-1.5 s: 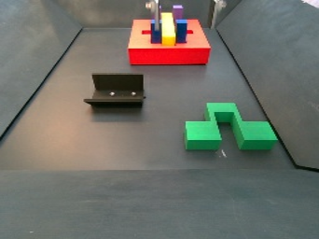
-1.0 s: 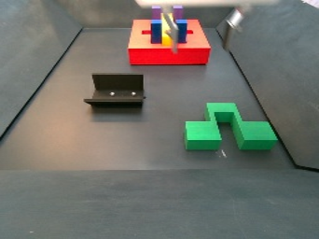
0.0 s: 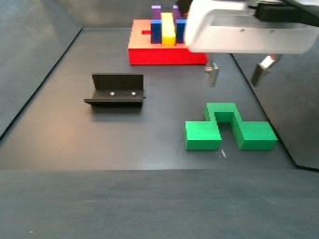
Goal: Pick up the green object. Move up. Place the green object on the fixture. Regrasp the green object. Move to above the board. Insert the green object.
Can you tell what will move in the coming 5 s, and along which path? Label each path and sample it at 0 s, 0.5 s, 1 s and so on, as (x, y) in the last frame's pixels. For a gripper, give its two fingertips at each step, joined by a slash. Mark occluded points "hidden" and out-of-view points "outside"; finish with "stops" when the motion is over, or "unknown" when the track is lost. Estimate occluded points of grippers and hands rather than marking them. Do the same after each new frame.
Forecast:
green arch-shaped block: (229, 128) (229, 128) (229, 128) (229, 128) (229, 128) (230, 128) (228, 127) (225, 125) (224, 125) (216, 102) (199, 76)
gripper: (210, 83)/(251, 84) (200, 94)/(240, 94) (201, 103)/(240, 102) (199, 110)/(237, 109) (200, 113)/(237, 111) (210, 112)/(227, 112) (208, 111)/(225, 110) (205, 109)/(221, 109) (206, 109)/(222, 109) (209, 91)/(227, 91) (191, 65)/(210, 66)

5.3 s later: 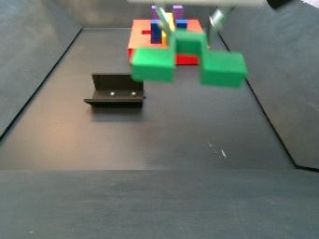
green arch-shaped block: (189, 60) (166, 46) (145, 38) (134, 47) (122, 48) (116, 60) (109, 71) (106, 78) (107, 79) stops
gripper: (174, 42)/(195, 43) (154, 15)/(176, 18) (139, 13)/(160, 17) (129, 28)/(147, 30) (113, 27)/(131, 27) (104, 42)/(121, 41) (96, 53)/(113, 53) (95, 56)/(112, 56) (97, 59)/(114, 58) (88, 60)/(125, 60) (72, 36)/(114, 37)

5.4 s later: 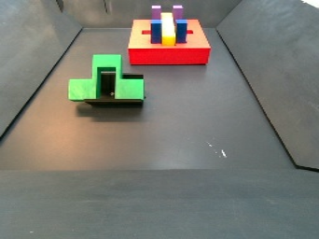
gripper: (60, 7)/(105, 10) outside outside outside/(97, 4) (68, 7)/(109, 13) (74, 24)/(113, 29) (80, 42)/(118, 45) (88, 51)/(126, 52) (89, 57)/(126, 58) (90, 66)/(126, 66) (90, 70)/(125, 69)

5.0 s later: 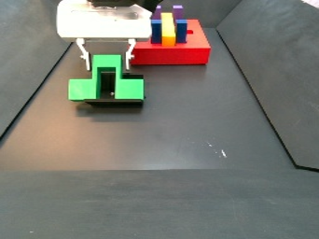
green arch-shaped block: (107, 81) (107, 80) (106, 80) (105, 80) (97, 46) hidden hidden hidden hidden hidden hidden
gripper: (90, 70)/(125, 69) (100, 69)/(116, 69) (98, 69)/(114, 69) (99, 68)/(115, 68) (91, 42)/(109, 43) outside outside outside outside outside outside

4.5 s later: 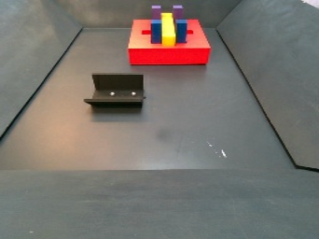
green arch-shaped block: hidden hidden hidden hidden hidden (163, 1) (165, 6) (167, 8) (169, 7) (167, 8) (167, 9)

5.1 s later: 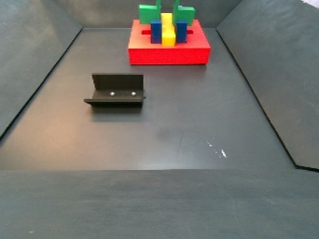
green arch-shaped block: (167, 9) (168, 9) (169, 10) (168, 15) (167, 17) (167, 17) (167, 17) (167, 17) (167, 18) stops
gripper: outside outside outside (159, 2)/(171, 3) (159, 2)/(172, 3) (159, 2)/(171, 3) (159, 2)/(171, 3) (159, 1)/(171, 2) (159, 3)/(171, 3) stops

